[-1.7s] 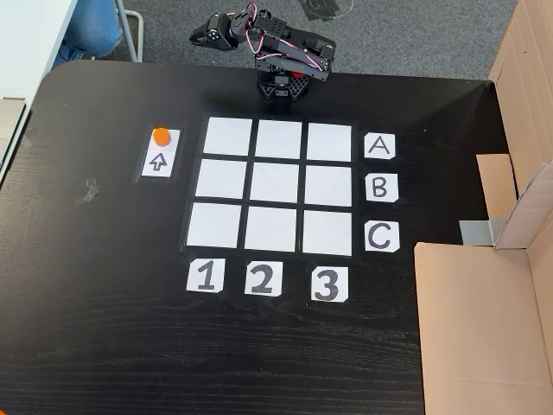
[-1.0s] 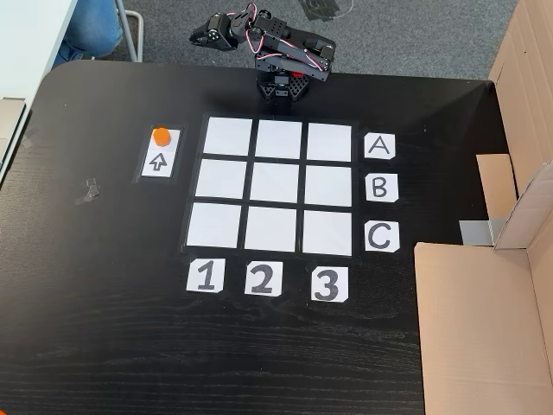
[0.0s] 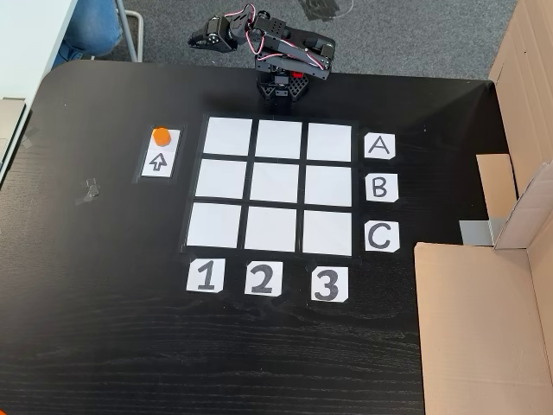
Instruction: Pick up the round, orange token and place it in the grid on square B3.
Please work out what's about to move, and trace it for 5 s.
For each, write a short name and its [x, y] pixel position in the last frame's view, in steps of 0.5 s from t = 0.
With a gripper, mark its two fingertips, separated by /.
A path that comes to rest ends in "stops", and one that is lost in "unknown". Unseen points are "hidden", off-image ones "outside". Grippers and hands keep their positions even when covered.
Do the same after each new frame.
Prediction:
gripper: [189, 43]/[189, 43] [185, 44]/[185, 44] [171, 55]/[171, 55] [158, 79]/[141, 78] [158, 85]/[113, 91] [157, 94]/[112, 111] [158, 103]/[126, 133] [161, 115]/[139, 151] [165, 122]/[146, 159] [165, 125]/[145, 163] [163, 135]/[158, 146]

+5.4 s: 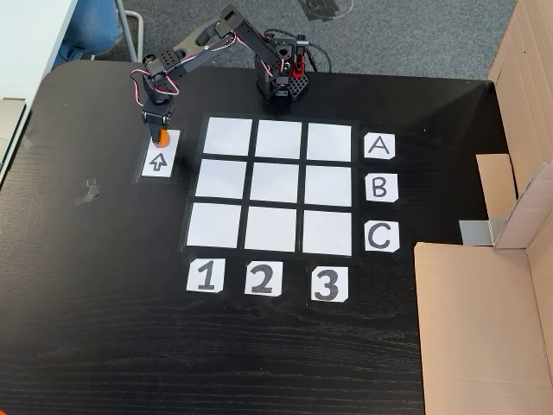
round orange token: [161, 137] [152, 124] [198, 114] [283, 122] [320, 147] [325, 167] [326, 173] [323, 175] stops
gripper: [163, 135]/[160, 142] [147, 120]/[144, 126] [192, 120]/[191, 123] [301, 128]/[303, 130] [319, 150]/[322, 155] [324, 168]/[327, 174] [328, 172]/[331, 178] [324, 172]/[327, 179] [316, 164]/[323, 184] [297, 139]/[298, 148] [197, 85]/[180, 68]

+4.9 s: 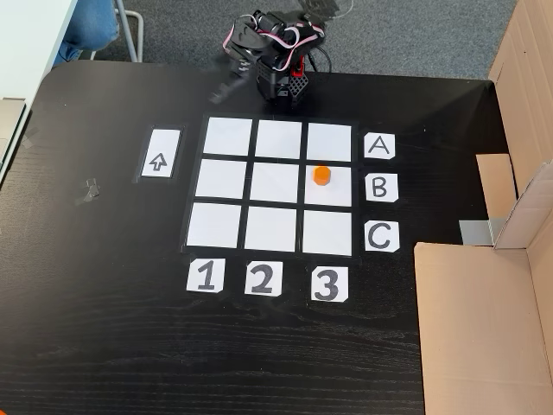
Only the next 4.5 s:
gripper: [211, 99]/[195, 87] [188, 46]/[187, 45] stops

